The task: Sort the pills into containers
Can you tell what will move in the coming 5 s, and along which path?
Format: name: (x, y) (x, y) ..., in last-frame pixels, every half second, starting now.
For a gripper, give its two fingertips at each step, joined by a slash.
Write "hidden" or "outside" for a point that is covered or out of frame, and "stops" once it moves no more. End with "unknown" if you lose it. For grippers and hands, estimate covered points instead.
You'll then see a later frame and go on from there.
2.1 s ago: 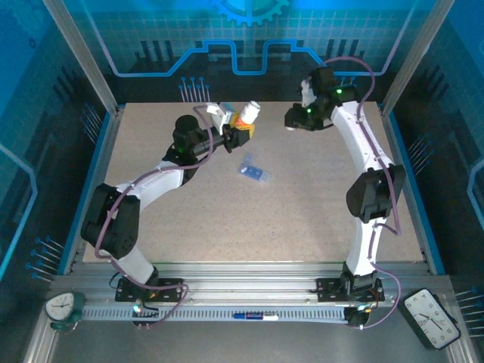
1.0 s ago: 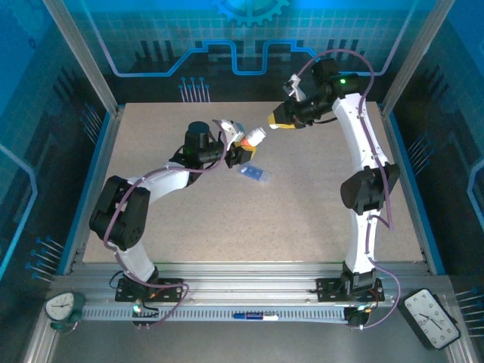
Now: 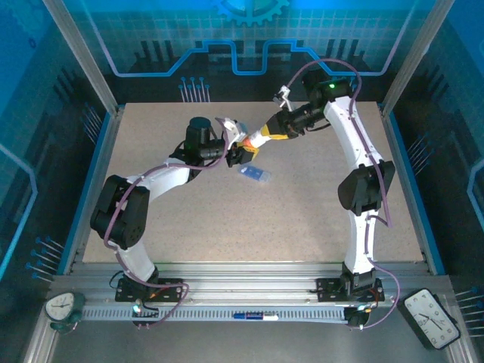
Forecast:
white pill bottle with orange label: (255, 140) (255, 141) (255, 141) (255, 141) (254, 137) (253, 130) (254, 123) (255, 118) stops
robot's left gripper: (253, 141)/(257, 151) (255, 146)/(258, 156) (255, 146)/(257, 156) (253, 143)/(256, 153) (255, 140)/(258, 150) (255, 132)/(259, 142) (253, 126)/(258, 134) (253, 123)/(258, 130) (254, 121)/(259, 127) stops
robot's right gripper: (264, 135)/(268, 137) (266, 143)/(270, 144) (264, 142)/(269, 144) (261, 139)/(265, 142) (253, 140)/(261, 145) (248, 136)/(260, 143) (264, 118)/(274, 127) (281, 98)/(291, 109) (269, 88)/(282, 94) (258, 96)/(271, 98) (256, 103)/(267, 104)

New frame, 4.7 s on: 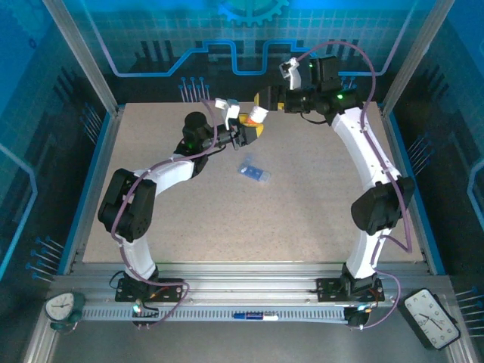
robot's right gripper: (256, 101)/(268, 103) (258, 105)/(266, 106) (260, 108)/(267, 110) (256, 108)/(272, 114) (276, 92)/(290, 98) (271, 91)/(283, 93) (263, 99)/(272, 100) (262, 103)/(267, 103) (261, 108)/(268, 110) (255, 109)/(269, 114) (268, 97)/(283, 103)

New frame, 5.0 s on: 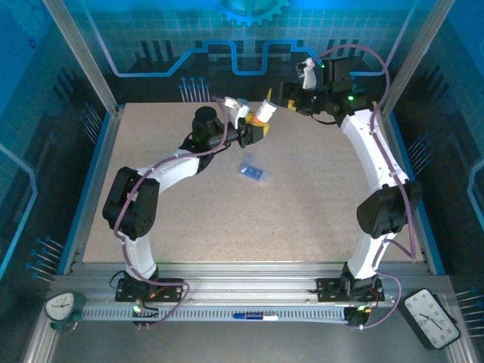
robot's right gripper: (268, 98)/(283, 103) (267, 96)/(278, 98) (265, 99)/(275, 101) (263, 102)/(269, 103) (262, 104)/(270, 108) (264, 101)/(278, 106) (271, 94)/(281, 96) (266, 100)/(275, 101) (268, 101)/(273, 102) (265, 104)/(272, 107) (264, 102)/(278, 107)

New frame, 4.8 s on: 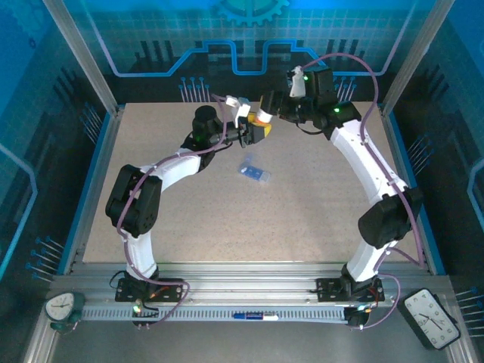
robot's right gripper: (261, 104)/(273, 108) (276, 92)/(288, 97) (264, 98)/(274, 99) (266, 104)/(272, 104) (264, 106)/(272, 108) (262, 102)/(280, 107) (270, 90)/(283, 91) (263, 101)/(275, 100) (265, 105)/(271, 104) (265, 108)/(274, 109) (271, 99)/(287, 102)

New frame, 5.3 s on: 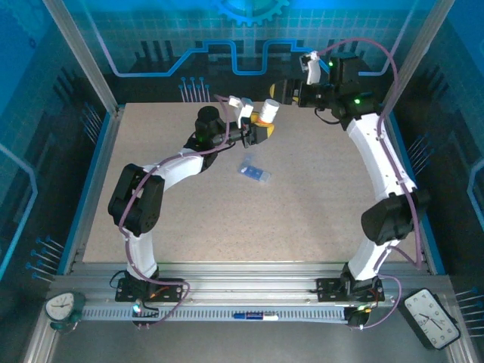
robot's right gripper: (271, 91)/(285, 92) (265, 100)/(278, 100) (266, 105)/(274, 104) (267, 109)/(275, 110) (259, 109)/(275, 112) (268, 100)/(281, 100) (267, 106)/(275, 106) (267, 109)/(274, 110) (263, 109)/(277, 113) (277, 94)/(290, 97) (266, 102)/(277, 101)

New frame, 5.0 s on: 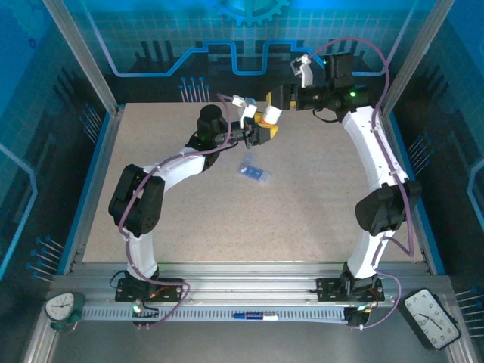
robot's right gripper: (268, 99)/(279, 99) (268, 104)/(275, 104) (267, 104)/(275, 106) (267, 94)/(282, 101) (268, 98)/(283, 99) (266, 102)/(275, 102) (265, 104)/(274, 106) (263, 106)/(281, 112) (268, 93)/(283, 97) (264, 101)/(273, 101) (264, 103)/(273, 104)

